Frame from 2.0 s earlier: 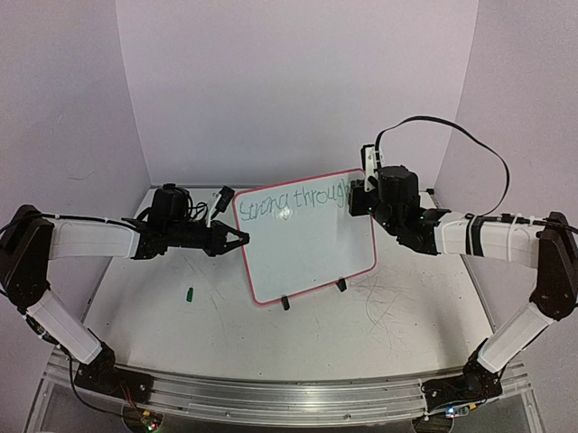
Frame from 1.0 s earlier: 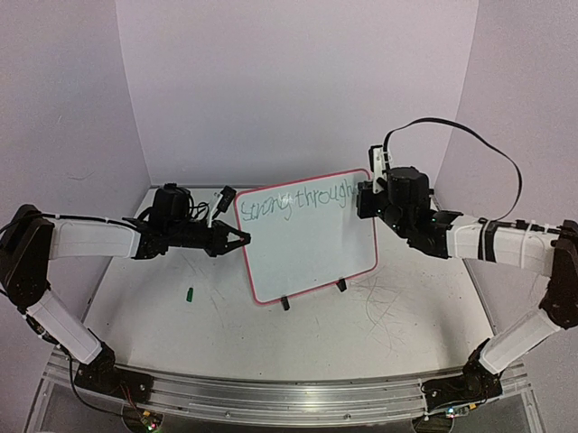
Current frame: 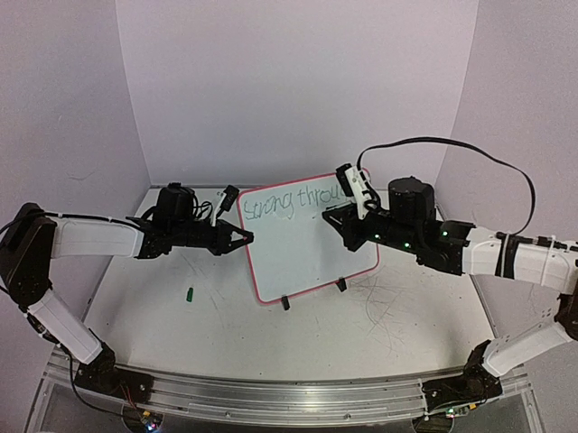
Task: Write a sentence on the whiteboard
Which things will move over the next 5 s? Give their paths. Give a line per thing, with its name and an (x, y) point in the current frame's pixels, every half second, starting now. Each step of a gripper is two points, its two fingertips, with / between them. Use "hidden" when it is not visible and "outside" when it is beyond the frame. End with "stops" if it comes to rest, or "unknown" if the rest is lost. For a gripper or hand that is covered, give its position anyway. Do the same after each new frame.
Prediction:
green marker: (334, 207) (309, 216) (308, 216) (294, 224) (293, 225) (268, 234) (269, 230) (269, 230) (267, 231) (262, 236) (263, 241)
right gripper: (325, 212)/(322, 216) (301, 221)/(298, 226) (300, 221)/(297, 226) (286, 229)/(284, 233) (286, 229)/(284, 234) (263, 238)/(260, 241) (266, 230)/(263, 234) (267, 229)/(264, 233) (265, 229)/(261, 233) (260, 234)/(257, 238) (264, 238)/(260, 242)

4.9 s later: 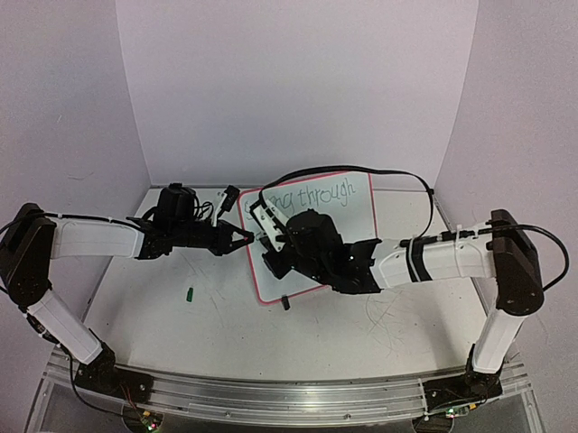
green marker: (263, 240) (266, 246) (265, 247) (269, 239) (272, 230) (271, 226) (270, 230) (271, 237) (274, 241) (275, 235) (274, 235)
right gripper: (263, 237)/(259, 241) (268, 244)/(265, 247) (266, 245)/(263, 249) (268, 239)/(264, 243) (269, 230)/(266, 234) (269, 225)/(266, 228) (269, 228)/(266, 232) (270, 235)/(266, 239) (274, 239)/(270, 243) (273, 234)/(270, 237) (272, 233)/(269, 237)

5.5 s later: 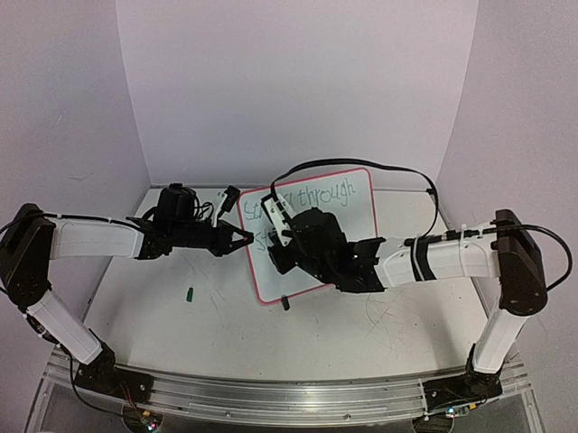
green marker: (272, 235) (281, 224) (279, 229) (278, 230) (278, 230) (277, 230) (276, 229) (277, 232) (278, 237) stops

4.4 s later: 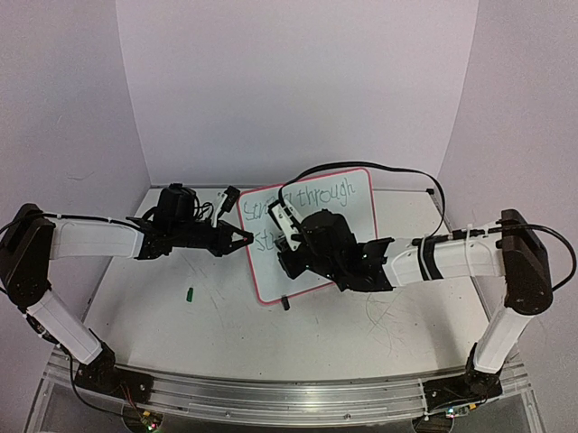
green marker: (278, 240) (278, 240) (280, 234) (289, 227) (292, 224) (290, 227) (287, 230) (287, 235) (289, 228) (290, 225) (291, 232)
right gripper: (277, 238)/(274, 242) (277, 238)/(274, 242) (280, 233)/(276, 236) (288, 226)/(284, 230) (289, 224)/(286, 227) (287, 227)/(283, 231) (285, 230)/(281, 234) (285, 235)/(282, 238) (287, 228)/(284, 231) (289, 224)/(285, 228) (289, 232)/(285, 236)

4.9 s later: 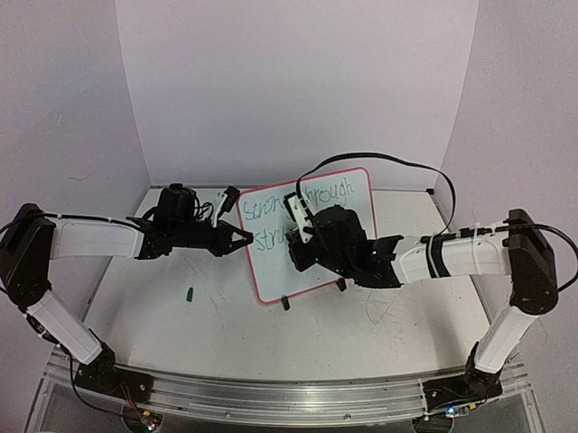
green marker: (290, 233) (298, 227) (300, 227) (299, 227) (299, 223) (297, 224) (296, 225) (297, 225) (298, 224) (300, 225) (300, 232)
right gripper: (288, 233)/(284, 236) (293, 227)/(290, 231) (295, 228)/(291, 231) (296, 227)/(292, 231) (297, 223)/(294, 227) (296, 224)/(292, 228) (294, 225)/(290, 229) (295, 225)/(291, 228) (297, 223)/(294, 227) (299, 224)/(295, 228) (299, 232)/(295, 235)

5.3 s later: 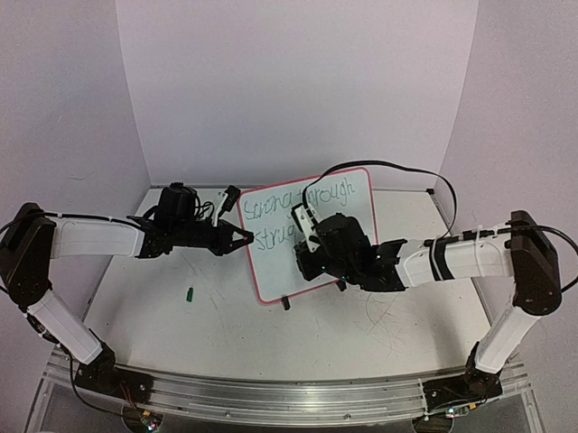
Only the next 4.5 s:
green marker: (298, 244) (298, 234) (306, 225) (309, 219) (307, 219) (308, 221) (309, 222) (309, 221) (310, 231) (309, 237)
right gripper: (297, 244)/(294, 247) (297, 233)/(294, 237) (305, 224)/(302, 228) (308, 218)/(305, 222) (307, 218)/(303, 222) (308, 219)/(304, 223) (309, 221)/(305, 224) (309, 220)/(305, 223) (309, 230)/(306, 233) (308, 236)/(304, 240)

